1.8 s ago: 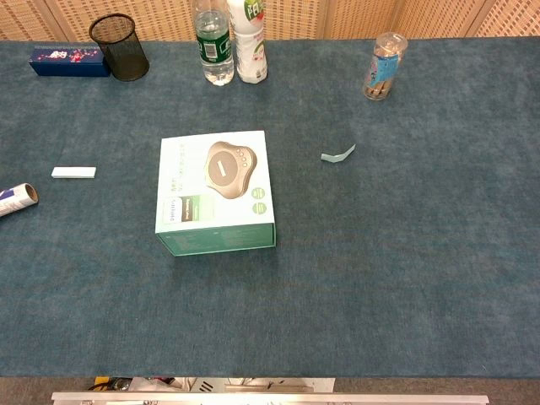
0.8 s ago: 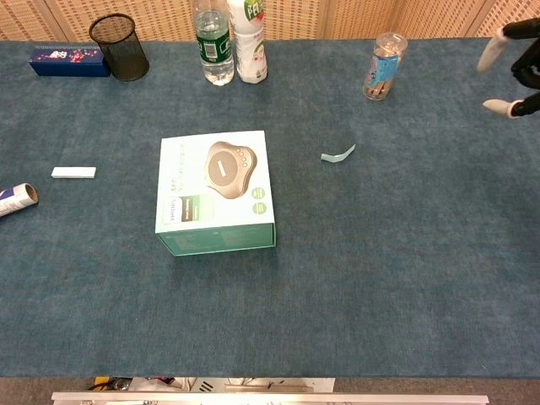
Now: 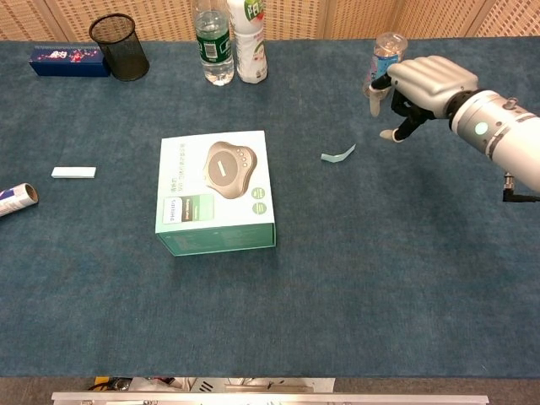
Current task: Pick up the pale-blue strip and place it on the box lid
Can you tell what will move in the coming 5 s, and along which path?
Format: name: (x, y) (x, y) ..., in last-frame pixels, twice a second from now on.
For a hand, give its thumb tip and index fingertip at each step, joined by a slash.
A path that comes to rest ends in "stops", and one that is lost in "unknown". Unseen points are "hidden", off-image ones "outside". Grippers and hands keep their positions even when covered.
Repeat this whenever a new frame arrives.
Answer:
pale-blue paper strip: (339, 156) (339, 156) (339, 156) (339, 156) (338, 148) (316, 130) (270, 123) (243, 143) (234, 152) (230, 161) (231, 166)
right robot hand: (381, 134)/(375, 114) (362, 154)/(357, 140) (351, 155)/(346, 142) (348, 154)/(344, 148) (347, 149)/(345, 143) (327, 134)/(326, 129) (283, 125)/(282, 120) (256, 141)/(254, 137) (246, 147)/(243, 144) (241, 155)/(237, 150) (244, 157)/(230, 148)

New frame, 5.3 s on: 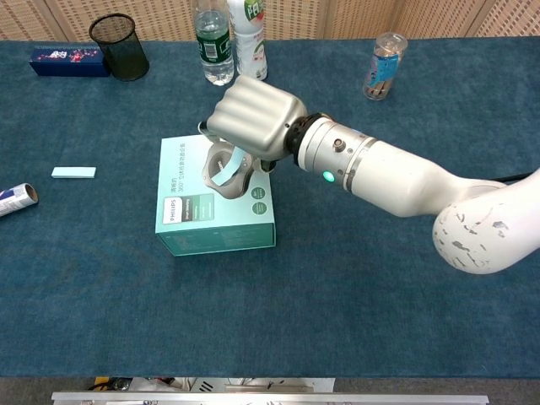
right robot hand: (254, 163)/(216, 143) (294, 134)/(256, 93) (365, 86)/(351, 36) (418, 64)/(406, 29) (428, 59)/(419, 26) (436, 62)/(427, 30) (442, 63)/(433, 33) (444, 64)/(436, 33) (449, 63)/(440, 33) (453, 63)/(444, 33) (455, 63)/(446, 32)
left robot hand: outside outside outside (27, 162)/(76, 137) (99, 173)/(157, 139) (144, 185)/(203, 160) (164, 193)/(222, 171) (166, 195)/(222, 175) (167, 193)/(223, 173) (169, 196)/(225, 177) (166, 199)/(222, 179)

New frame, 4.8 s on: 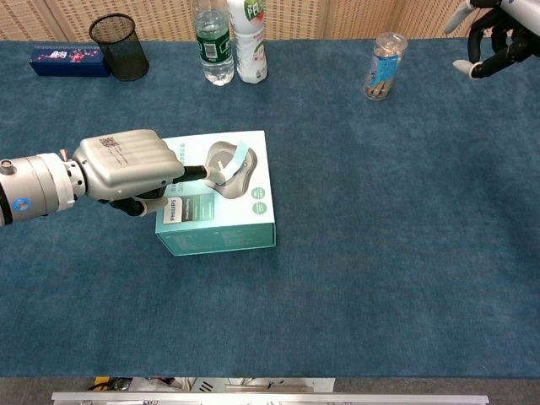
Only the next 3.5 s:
right robot hand: (454, 63)/(445, 32) (456, 62)/(448, 31) (458, 62)/(450, 31) (461, 62)/(453, 30) (485, 56)/(478, 22) outside outside outside
left robot hand: (166, 201)/(223, 181) (166, 197)/(222, 177) (164, 193)/(220, 172) (163, 193)/(219, 172) (145, 170)/(200, 138) (54, 132)/(94, 72) outside outside

